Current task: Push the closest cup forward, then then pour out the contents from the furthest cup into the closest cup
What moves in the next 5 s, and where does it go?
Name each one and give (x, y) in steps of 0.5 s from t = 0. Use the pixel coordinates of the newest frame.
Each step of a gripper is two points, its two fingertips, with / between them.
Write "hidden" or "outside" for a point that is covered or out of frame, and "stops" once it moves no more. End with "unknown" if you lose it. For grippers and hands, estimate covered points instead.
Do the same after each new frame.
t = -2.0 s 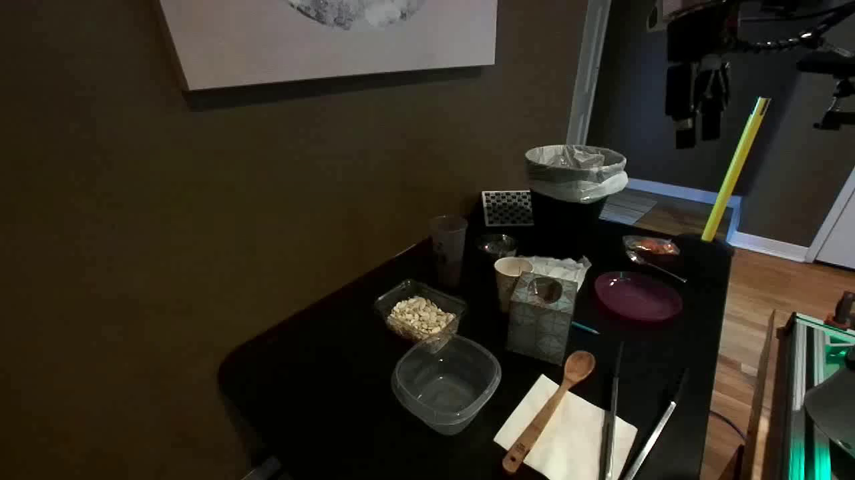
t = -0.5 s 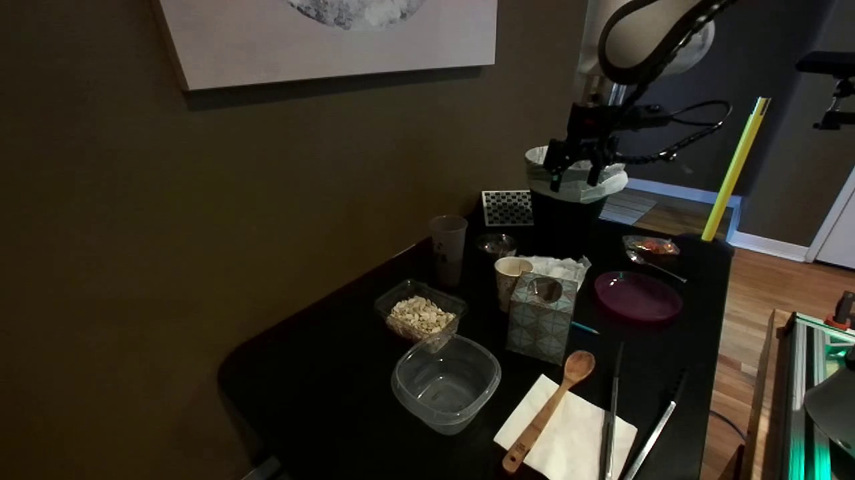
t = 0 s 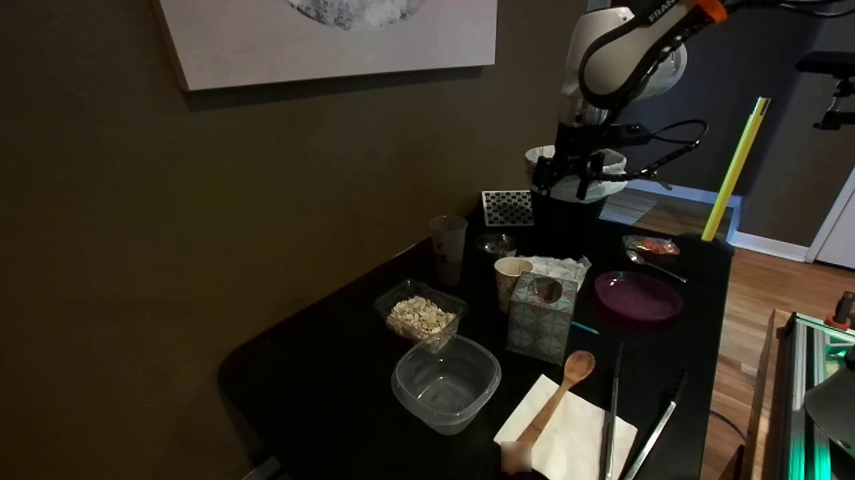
patterned paper cup: (512, 284) (512, 284) (511, 284) (510, 284) (503, 285) (490, 284) stops
gripper: (579, 198)/(545, 205) (571, 233)/(539, 236) (558, 264)/(532, 267) (533, 273)/(526, 274) (519, 271)/(518, 271) (506, 270)/(504, 270) (507, 256)/(487, 256) (525, 216)/(494, 218) (527, 199)/(495, 199) (517, 200)/(487, 201) (507, 207)/(478, 210)

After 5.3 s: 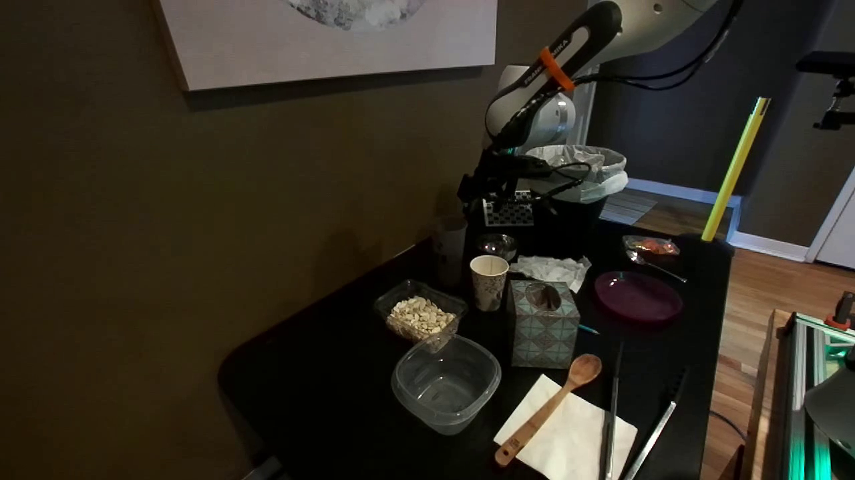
tall translucent plastic cup: (449, 249) (449, 249) (449, 249) (449, 249) (449, 249) (448, 249) (448, 248) (454, 239) (461, 229) (477, 226) (495, 223)
gripper: (495, 211)/(467, 214) (483, 217)/(456, 220) (469, 222)/(455, 224) (469, 224)/(450, 226) (458, 229)/(455, 229) (457, 229)/(456, 230) (461, 227)/(459, 227) (465, 215)/(463, 216) (470, 206)/(468, 207) (486, 199)/(485, 200) (502, 199)/(501, 200)

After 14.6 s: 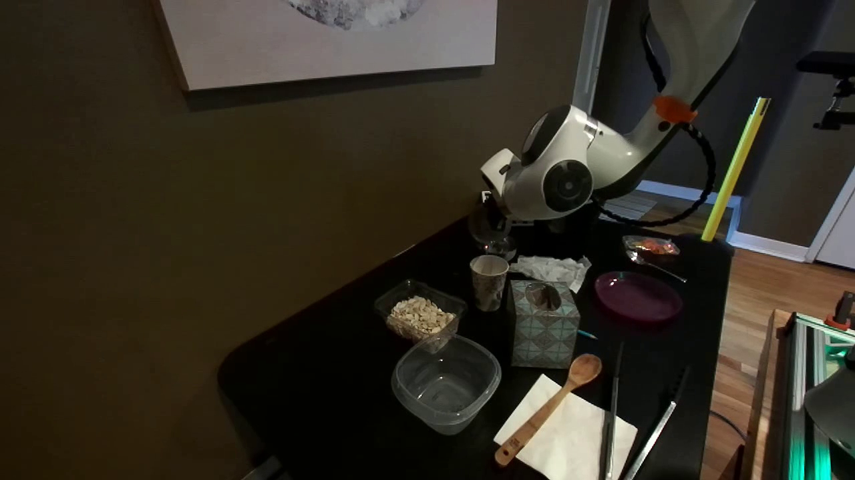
tall translucent plastic cup: (489, 227) (489, 227) (489, 227) (492, 229) (494, 231) (492, 225) (490, 220) (485, 219) (480, 221) (471, 231) (465, 239)
gripper: (486, 202)/(486, 205) (486, 201)/(486, 204) (486, 200)/(486, 202) (489, 204)/(489, 206) (492, 208)/(492, 210) (493, 203)/(492, 205) (493, 197)/(493, 199) (491, 195)/(490, 197) (488, 202)/(486, 203) (482, 209)/(480, 210) (476, 216)/(474, 217)

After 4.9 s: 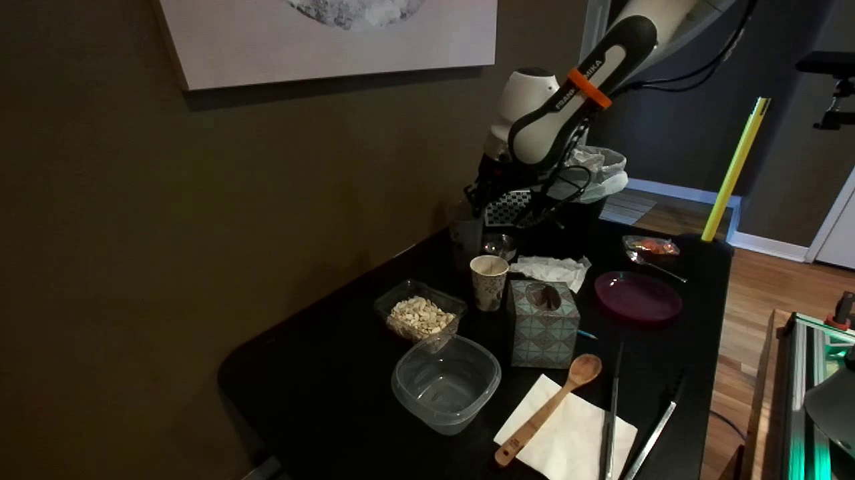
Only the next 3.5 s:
gripper: (478, 215)/(476, 216) (472, 220)/(470, 220) (473, 227)/(472, 227) (476, 229)/(472, 230) (480, 220)/(462, 224) (480, 203)/(455, 209) (496, 184)/(472, 190) (519, 168)/(495, 174)

